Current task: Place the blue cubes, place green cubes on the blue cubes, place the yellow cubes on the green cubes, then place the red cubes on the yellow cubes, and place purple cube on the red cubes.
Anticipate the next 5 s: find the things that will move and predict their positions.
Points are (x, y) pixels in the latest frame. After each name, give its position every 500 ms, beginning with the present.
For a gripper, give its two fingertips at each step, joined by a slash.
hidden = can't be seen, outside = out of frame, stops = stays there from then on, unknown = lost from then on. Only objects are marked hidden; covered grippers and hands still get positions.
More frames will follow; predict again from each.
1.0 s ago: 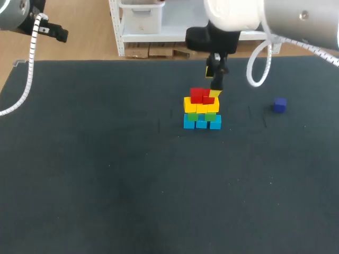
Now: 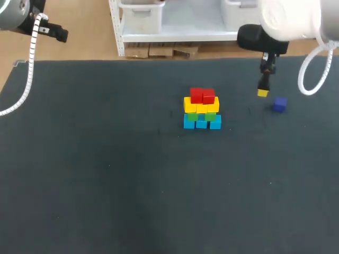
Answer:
purple cube: (280, 105) (280, 105) (280, 105) (279, 104) (279, 103) (278, 100) (274, 84) (260, 62) (238, 55) (223, 70) (211, 78)
robot's right gripper: (263, 95)/(267, 75) (281, 99)/(288, 79) (285, 109)/(289, 89) (281, 110)/(284, 93) (280, 110)/(282, 98) (279, 101)/(280, 96) (277, 84)/(278, 78) (262, 59)/(261, 53) (239, 52)/(238, 45) (225, 69)/(223, 63) (213, 78)/(211, 72)

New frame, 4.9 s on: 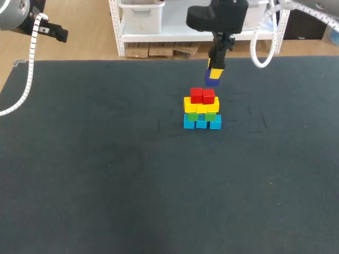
purple cube: (212, 78) (208, 80) (204, 83) (204, 86) stops
robot's right gripper: (214, 77)/(213, 71) (209, 79)/(208, 74) (206, 82)/(204, 78) (205, 85)/(204, 80) (204, 86)/(202, 81) (204, 86)/(202, 82) (204, 87)/(202, 82) (208, 82)/(203, 68) (222, 63)/(220, 49) (234, 51)/(236, 37) (252, 50)/(257, 37)

